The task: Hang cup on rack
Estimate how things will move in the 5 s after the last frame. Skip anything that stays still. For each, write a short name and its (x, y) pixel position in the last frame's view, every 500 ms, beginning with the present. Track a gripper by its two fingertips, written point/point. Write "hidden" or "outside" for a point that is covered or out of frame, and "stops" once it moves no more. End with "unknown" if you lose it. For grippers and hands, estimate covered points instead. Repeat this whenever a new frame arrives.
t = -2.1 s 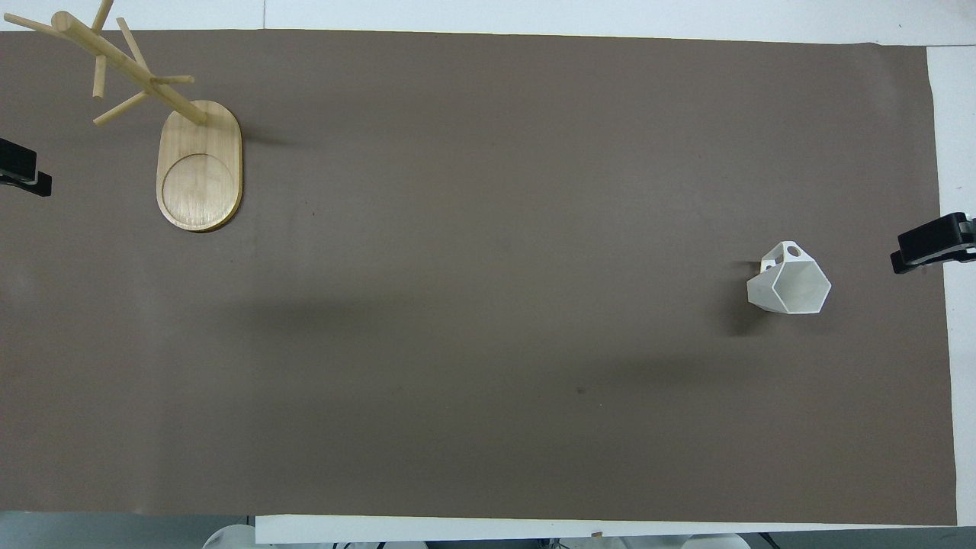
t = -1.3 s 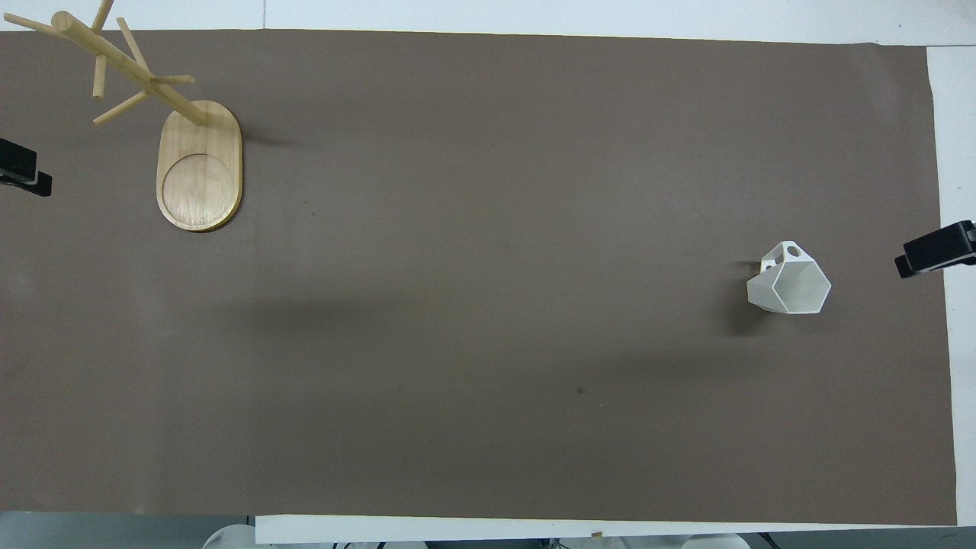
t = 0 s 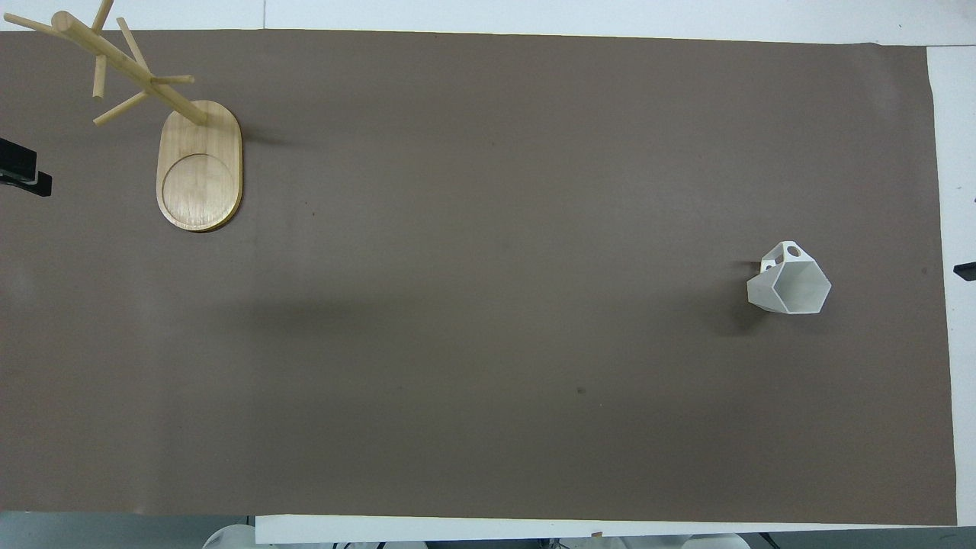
white hexagonal cup: (790, 281) (790, 281) (790, 281) (790, 281) (790, 281) (790, 281) (790, 281) (790, 281) (790, 282) (757, 264) (694, 235)
robot's right gripper: outside/(957, 270) outside/(959, 271) (885, 222)/(889, 276) (859, 242)/(866, 301) (825, 256)/(832, 312) (801, 253)/(809, 308) (787, 262)/(793, 316) (771, 266)/(777, 319) (767, 265)/(773, 319) (759, 269)/(764, 313) (672, 221)/(675, 266)

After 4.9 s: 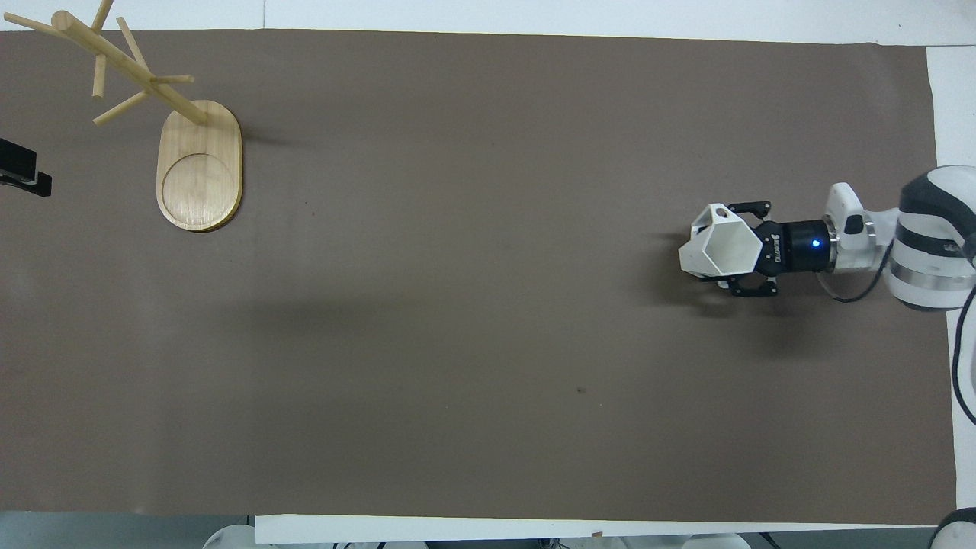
white hexagonal cup: (720, 244) (541, 185) (370, 213) (333, 222) (336, 221) (337, 220) (339, 220) (339, 212) (337, 198) (301, 132) (253, 110)
robot's left gripper: (39, 186)/outside (39, 186)/outside (51, 156)/outside (245, 163)/(165, 170) (319, 207)/(247, 210) (334, 230)/(275, 235) (314, 233)/(308, 235) (314, 234)/(310, 235) (316, 215)/(313, 216) (277, 151)/(274, 152) (231, 134)/(229, 135)
robot's right gripper: (695, 232)/(699, 277) (517, 174)/(513, 221) (369, 203)/(355, 251) (341, 211)/(325, 258) (342, 209)/(326, 257) (342, 210)/(326, 257) (342, 209)/(326, 256) (349, 202)/(330, 258) (375, 180)/(355, 237) (556, 134)/(549, 193) (708, 162)/(709, 218)

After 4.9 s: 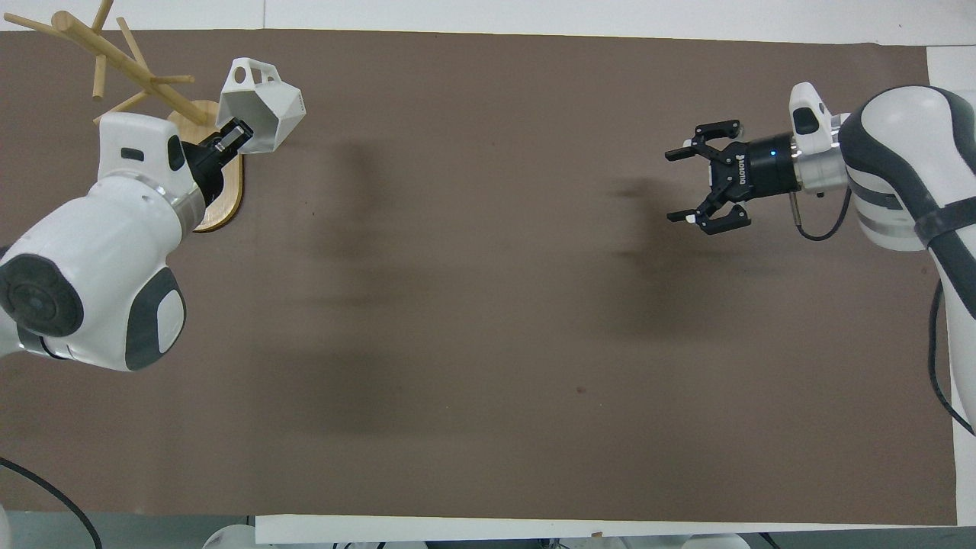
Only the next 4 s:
white hexagonal cup: (261, 107) (236, 117) (220, 109) (206, 104) (203, 107) (192, 100) stops
robot's left gripper: (241, 128)/(239, 130) (219, 138)/(217, 139) (204, 130)/(202, 132) (194, 124)/(193, 126) (184, 125)/(183, 127) (176, 119)/(162, 142) (152, 137)/(121, 184) (64, 172)/outside (32, 201)/outside
robot's right gripper: (666, 159)/(667, 215) (795, 176)/(786, 235) (902, 215)/(852, 263) outside/(906, 265) outside/(923, 267) outside/(912, 275) outside/(911, 265) outside/(911, 260) (974, 259)/(887, 260)

